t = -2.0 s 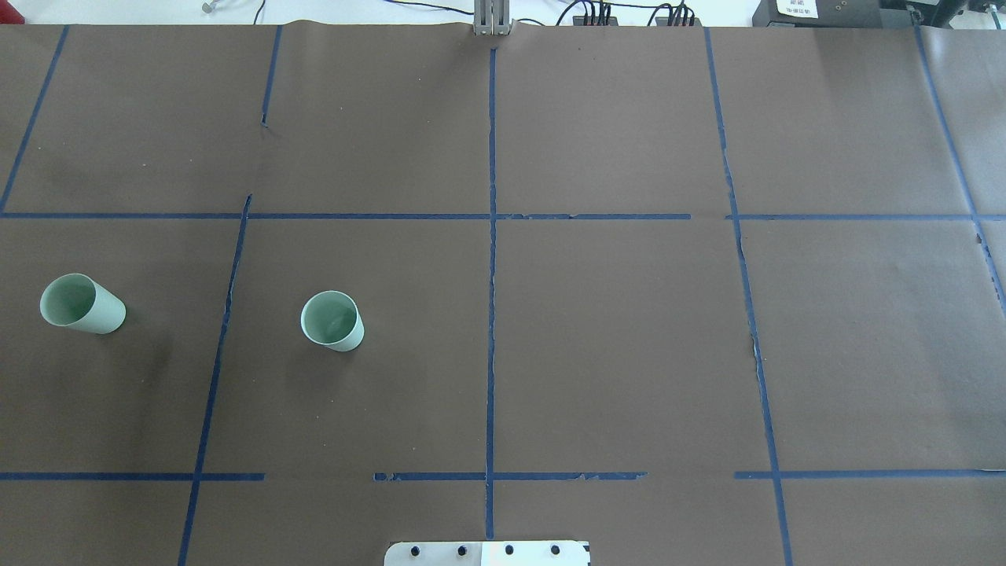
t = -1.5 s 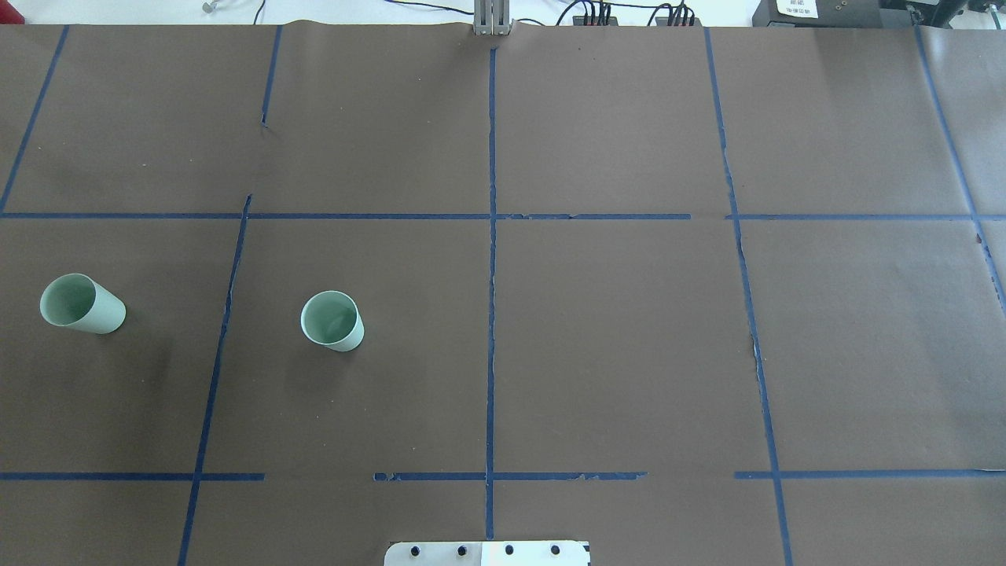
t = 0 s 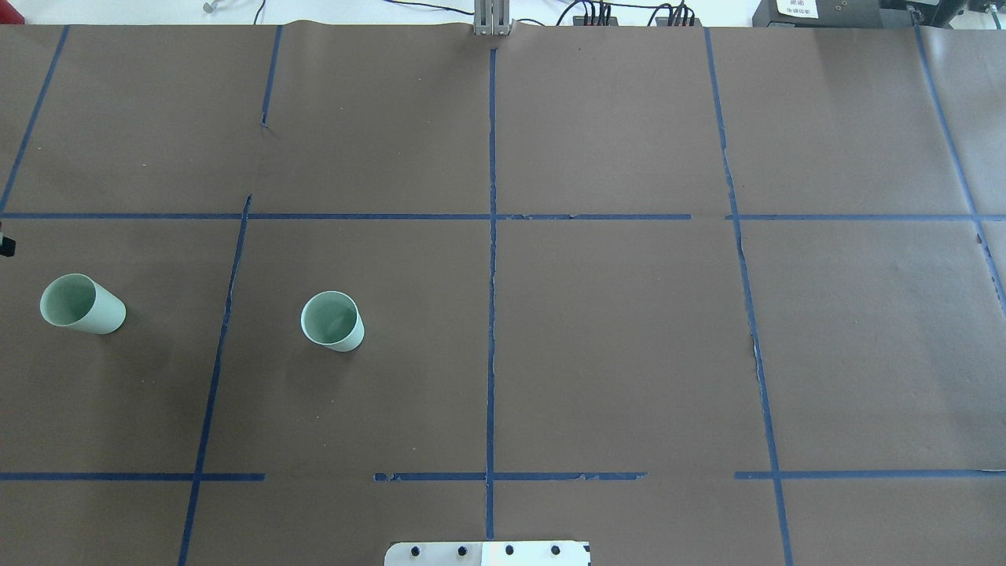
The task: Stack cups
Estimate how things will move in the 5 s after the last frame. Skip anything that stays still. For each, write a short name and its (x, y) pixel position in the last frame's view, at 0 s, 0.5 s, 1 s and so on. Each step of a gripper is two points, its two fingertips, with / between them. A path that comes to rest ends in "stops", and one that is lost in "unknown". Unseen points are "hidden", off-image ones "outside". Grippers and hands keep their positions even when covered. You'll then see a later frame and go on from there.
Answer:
light green cup: (83, 305) (83, 305) (83, 305) (83, 305) (81, 298) (73, 271) (65, 245) (130, 242) (248, 273) (313, 287) (316, 285)
black robot gripper: (13, 250)/(0, 253) (48, 279)/(0, 286) (67, 297)/(9, 303) (77, 304)/(27, 311) (76, 300)/(42, 305) (60, 277)/(37, 281) (44, 253)/(31, 257) (108, 253)/(98, 256) (227, 285)/(218, 290) (292, 299)/(283, 305) (294, 296)/(284, 302)

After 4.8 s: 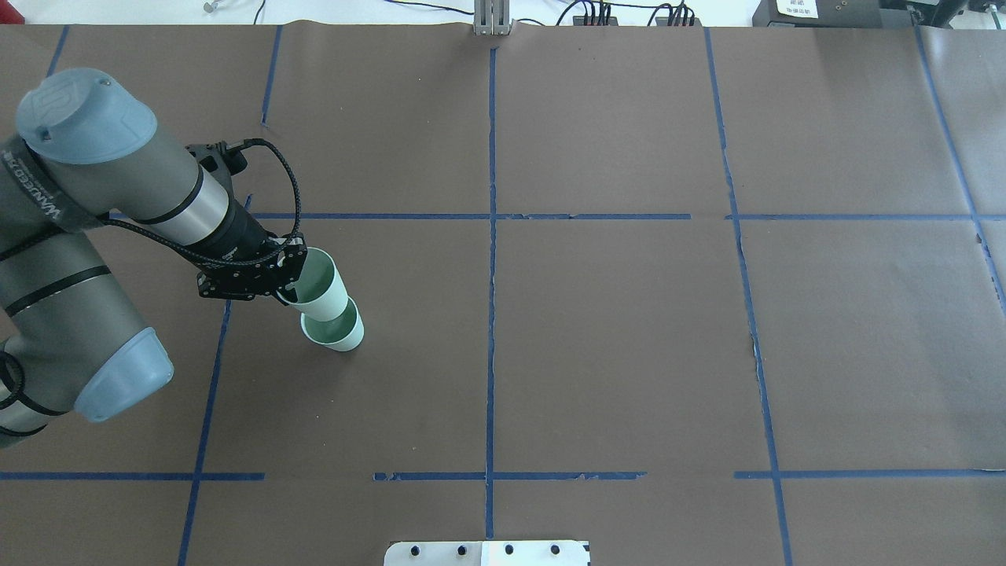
light green cup: (316, 285) (316, 286) (322, 298) (329, 310) stops
black robot gripper: (294, 296)/(284, 302) (294, 297)/(284, 303) (304, 292)/(273, 306) (315, 286)/(260, 310) (321, 283)/(255, 311) (208, 228)/(138, 240) (140, 195)/(68, 197) outside outside outside outside

